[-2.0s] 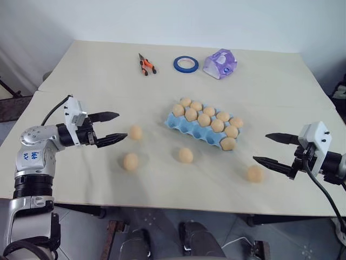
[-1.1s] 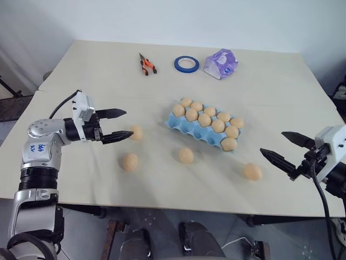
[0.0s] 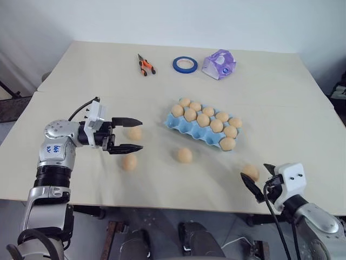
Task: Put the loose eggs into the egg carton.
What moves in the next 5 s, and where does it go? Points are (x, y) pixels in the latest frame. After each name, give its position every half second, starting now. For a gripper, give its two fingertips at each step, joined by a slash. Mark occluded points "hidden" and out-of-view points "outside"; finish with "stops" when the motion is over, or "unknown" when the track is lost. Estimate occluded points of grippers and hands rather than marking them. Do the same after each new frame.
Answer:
brown egg: (250, 173) (254, 170) (242, 156) (223, 134) (215, 136) (214, 137) (214, 138) (214, 138) (214, 138) (214, 138) hidden
brown egg: (185, 155) (185, 155) (185, 155) (185, 155) (185, 155) (185, 155) (185, 155) (186, 153) (187, 149) (187, 145) (194, 131)
left gripper: (143, 123)/(143, 147) (142, 124)/(143, 148) (139, 123)/(142, 146) (137, 122)/(141, 146) (135, 121)/(140, 145) (134, 120)/(139, 143) (130, 119)/(135, 141) (129, 118)/(135, 140) (129, 119)/(135, 142) stops
right gripper: (263, 164)/(241, 173) (259, 162)/(243, 167) (246, 149)/(232, 154) (227, 128)/(213, 134) (220, 120)/(203, 132) (233, 142)/(218, 162) (246, 157)/(233, 179) (227, 148)/(213, 167) (212, 145)/(199, 159) (197, 141)/(184, 152) (205, 127)/(192, 138)

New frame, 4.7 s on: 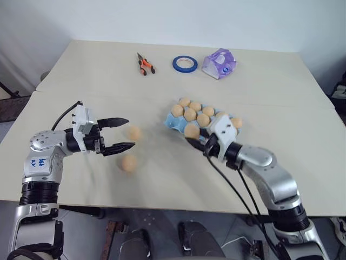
brown egg: (192, 132) (195, 131) (199, 131) (200, 131) (201, 131) (201, 132) (202, 132) stops
brown egg: (129, 163) (129, 163) (129, 163) (129, 163) (131, 164) (132, 164) (143, 149) (158, 130) (176, 120) (193, 125) (191, 128)
left gripper: (129, 121)/(135, 144) (127, 121)/(135, 142) (125, 120)/(134, 141) (122, 125)/(133, 145) (125, 137)/(138, 154) (128, 148)/(144, 164) (145, 136)/(157, 151) (163, 121)/(171, 134) (181, 109)/(188, 123) (191, 100)/(201, 120) (155, 92)/(167, 111)
right gripper: (198, 129)/(185, 138) (210, 125)/(196, 138) (221, 122)/(207, 139) (235, 127)/(222, 147) (240, 129)/(229, 150) (245, 131)/(235, 153) (243, 130)/(232, 151) (244, 128)/(231, 148) (244, 129)/(230, 148) (246, 131)/(231, 150) (248, 134)/(234, 154)

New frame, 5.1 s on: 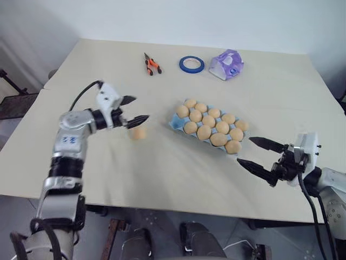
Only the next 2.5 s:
brown egg: (139, 133) (142, 132) (142, 132) (139, 131) (161, 110) (181, 121)
left gripper: (136, 98)/(150, 116) (105, 133)/(122, 145) (131, 115)/(146, 127) (146, 126)/(154, 133) (169, 105)/(177, 114) (182, 106)/(193, 119)

